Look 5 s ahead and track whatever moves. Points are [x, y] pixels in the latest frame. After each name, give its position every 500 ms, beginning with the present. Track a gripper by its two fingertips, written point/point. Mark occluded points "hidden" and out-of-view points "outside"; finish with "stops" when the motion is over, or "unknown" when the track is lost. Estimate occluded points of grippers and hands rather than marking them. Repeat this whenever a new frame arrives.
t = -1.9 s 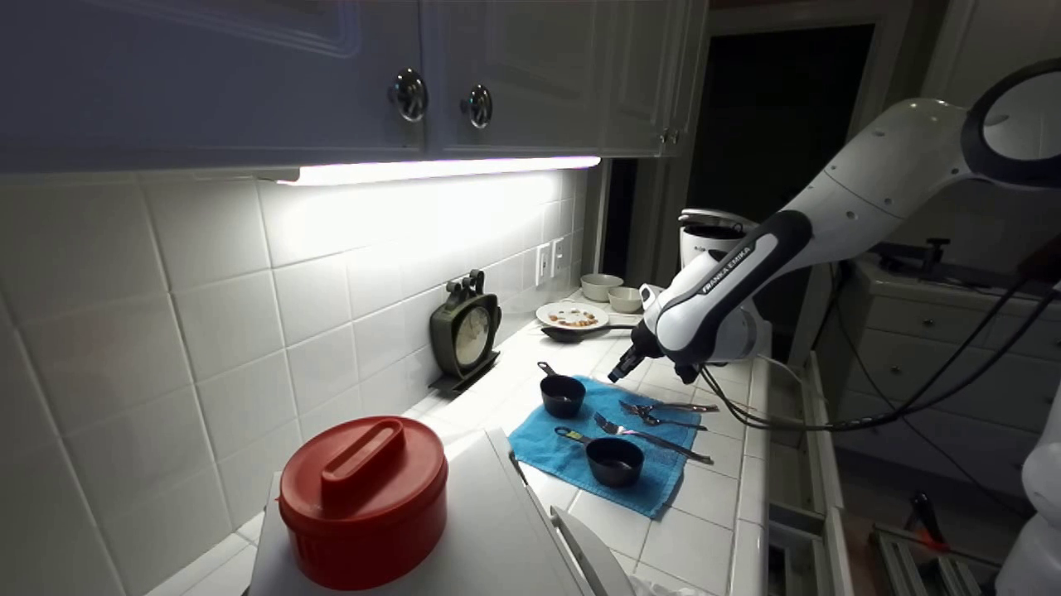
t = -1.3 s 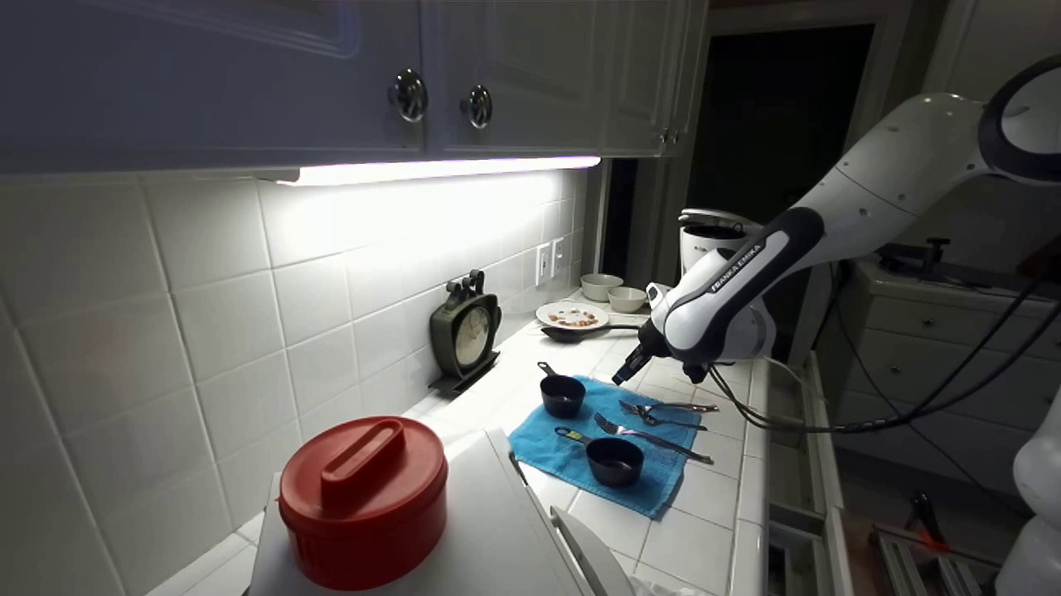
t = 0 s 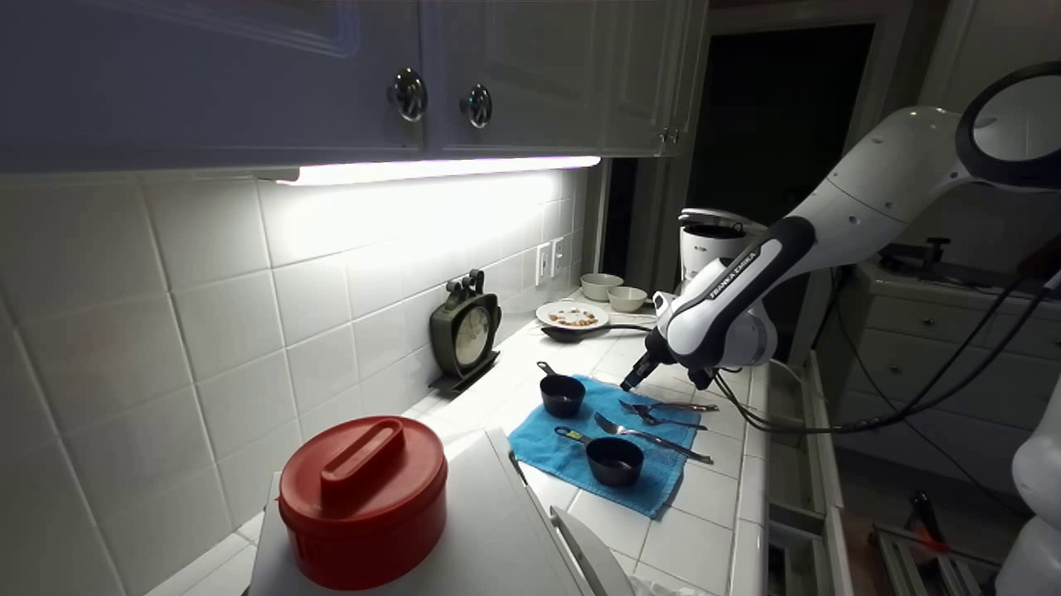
gripper: [629, 381]/[624, 388] [625, 383]/[624, 385] [623, 383]/[622, 385] [620, 384]/[619, 385] [618, 379]/[617, 380] [623, 363]/[613, 374] [619, 358]/[602, 376] [605, 368]/[593, 381] [599, 370]/[589, 379] stops

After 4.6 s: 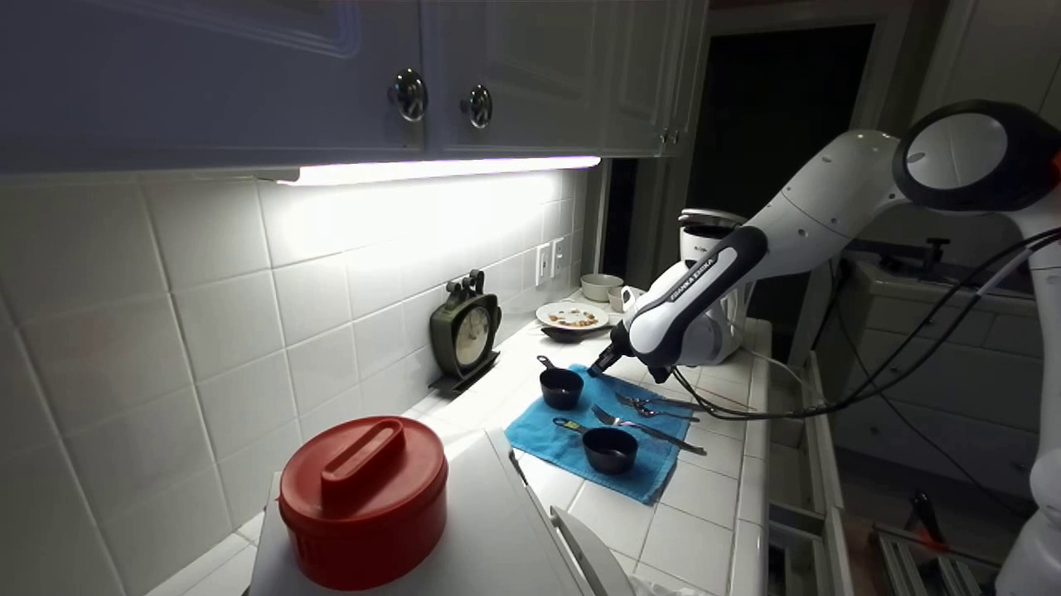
gripper: [592, 371]/[590, 372] [594, 370]/[592, 372] [601, 365]/[595, 372] [620, 355]/[602, 370] [615, 357]/[592, 372] [598, 363]/[580, 379] [614, 362]/[597, 379] [627, 354]/[610, 372] [635, 359]/[617, 377] [630, 370]/[613, 389] [624, 373]/[607, 392]

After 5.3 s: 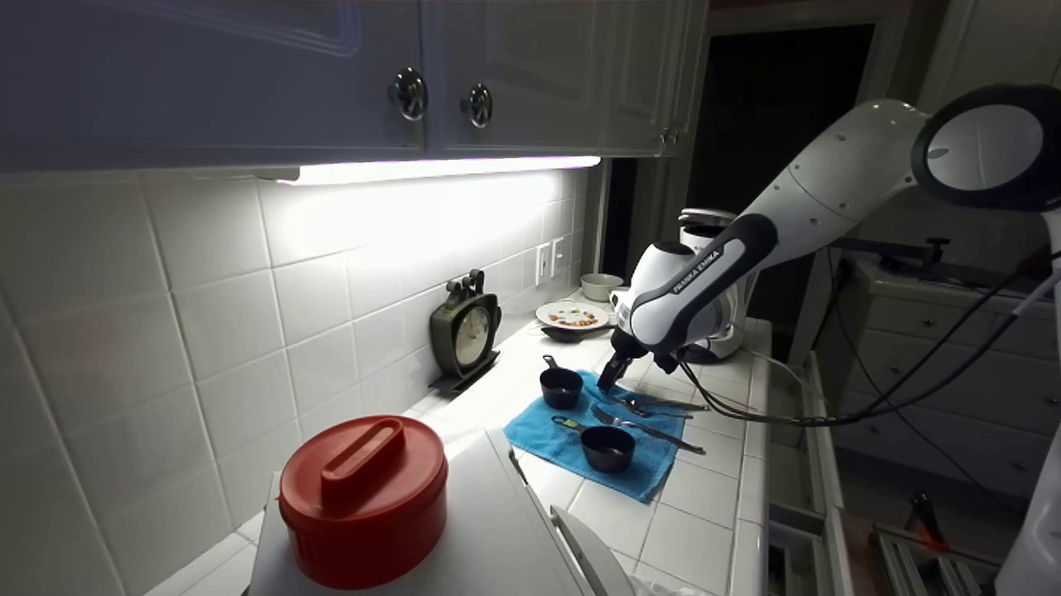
gripper: [617, 375]/[602, 396] [611, 378]/[596, 399] [617, 364]/[601, 384] [628, 355]/[610, 374] [635, 360]/[616, 379] [631, 367]/[611, 384] [619, 374]/[608, 383] [613, 374]/[611, 376] [612, 371]/[611, 371] [613, 368]/[612, 369] [621, 365]/[617, 369]

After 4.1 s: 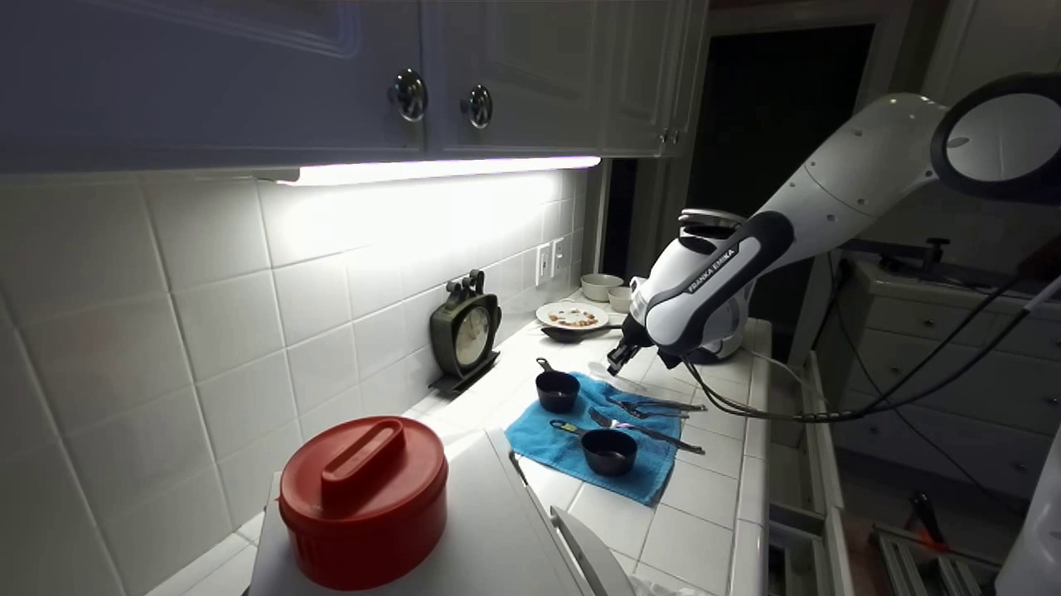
gripper: [612, 370]/[611, 371] [614, 367]/[613, 368] [625, 364]/[618, 370] [636, 361]/[618, 377] [632, 362]/[614, 379] [619, 370]/[611, 377] [610, 369]/[609, 370] [606, 370]/[605, 371] [608, 365]/[607, 366] [605, 370]/[605, 371] [603, 375]/[602, 376]

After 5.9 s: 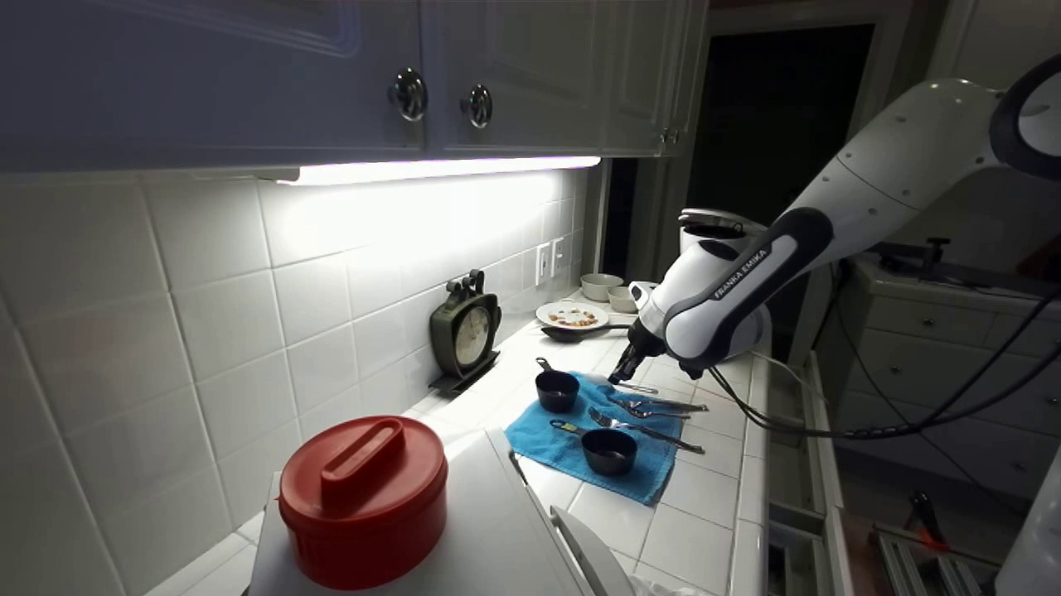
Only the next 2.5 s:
gripper: [612, 379]/[611, 381] [618, 379]/[614, 387] [620, 360]/[610, 381] [629, 354]/[613, 376] [648, 350]/[631, 367] [666, 354]/[650, 369]

